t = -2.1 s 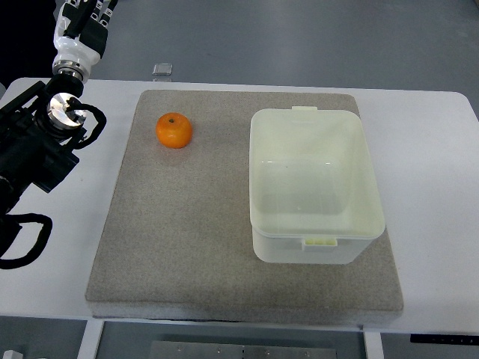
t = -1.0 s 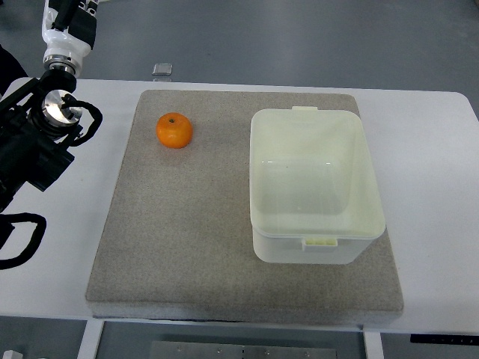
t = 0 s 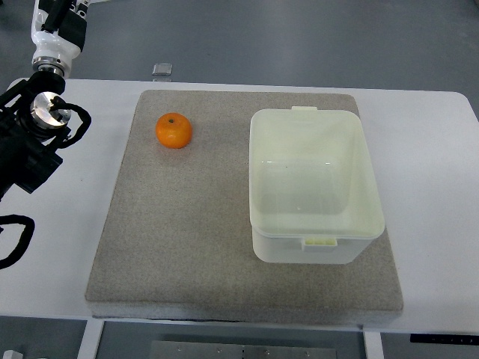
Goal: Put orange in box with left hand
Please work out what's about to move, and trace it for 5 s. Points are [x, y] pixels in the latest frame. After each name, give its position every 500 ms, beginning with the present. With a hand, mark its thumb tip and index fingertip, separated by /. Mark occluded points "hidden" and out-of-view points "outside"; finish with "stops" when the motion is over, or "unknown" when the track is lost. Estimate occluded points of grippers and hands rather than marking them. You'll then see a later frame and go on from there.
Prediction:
orange: [174, 130] [174, 130] [174, 130] [174, 130] [174, 130] [174, 130] [174, 131] [170, 133] [167, 138] [170, 117] [182, 88]
left robot hand: outside outside [169, 57]/[165, 14] [169, 136]/[190, 84] [155, 143]/[188, 99] [160, 152]/[197, 113] [156, 157]/[193, 118] [160, 161]/[193, 123] [165, 159]/[189, 133] [169, 140]/[193, 112] [181, 114]/[208, 83]

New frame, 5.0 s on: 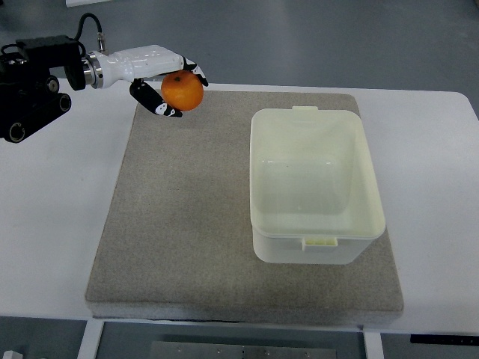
orange: [182, 90] [215, 77] [248, 94] [269, 116] [290, 138] [293, 145] [285, 161] [275, 179] stops
left robot hand: [181, 115]/[207, 85] [211, 107]/[245, 72] [241, 126]/[280, 91] [260, 148]/[303, 115] [279, 169]/[325, 138] [280, 174]/[333, 138] [272, 151]/[328, 104] [240, 96]/[272, 42] [180, 53]/[168, 0] [147, 30]/[112, 0] [121, 20]/[93, 3]

